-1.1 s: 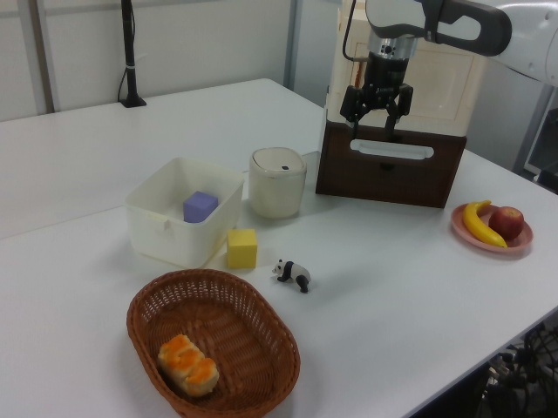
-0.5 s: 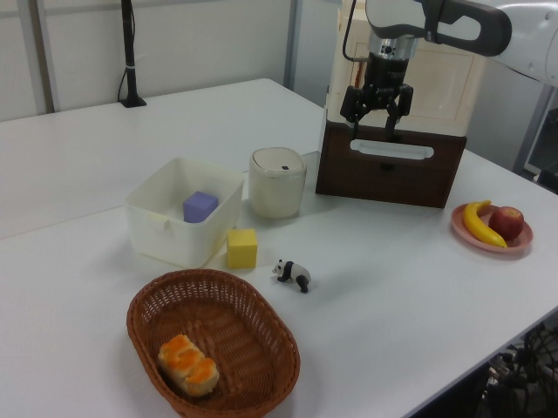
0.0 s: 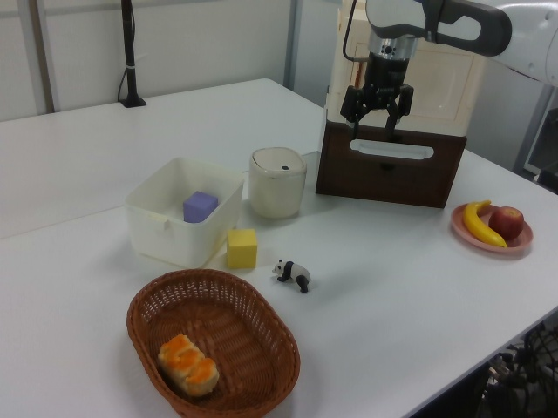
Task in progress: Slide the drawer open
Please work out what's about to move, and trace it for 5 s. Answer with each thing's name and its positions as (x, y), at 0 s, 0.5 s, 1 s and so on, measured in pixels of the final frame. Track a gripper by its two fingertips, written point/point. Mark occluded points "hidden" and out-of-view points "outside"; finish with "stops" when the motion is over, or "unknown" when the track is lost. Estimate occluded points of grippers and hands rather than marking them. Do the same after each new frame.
brown drawer with white handle: (394, 146) (394, 146) (394, 146) (394, 146) (394, 146) (394, 146) (394, 146) (394, 146) (394, 148) (395, 153) (395, 158)
gripper: (387, 135)/(353, 138) (387, 135)/(352, 138) (386, 137)/(351, 140) (384, 143)/(350, 146) (376, 148)/(352, 151) (392, 124)/(371, 137) (380, 138)/(363, 155) (373, 146)/(359, 165) (369, 154)/(361, 173) (366, 162)/(359, 180) (367, 172)/(360, 191)

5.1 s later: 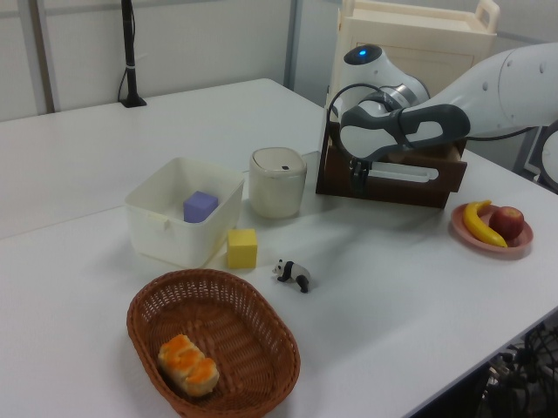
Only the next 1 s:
gripper: (367, 174)/(360, 192) (367, 172)/(360, 192) (370, 138)/(359, 158)

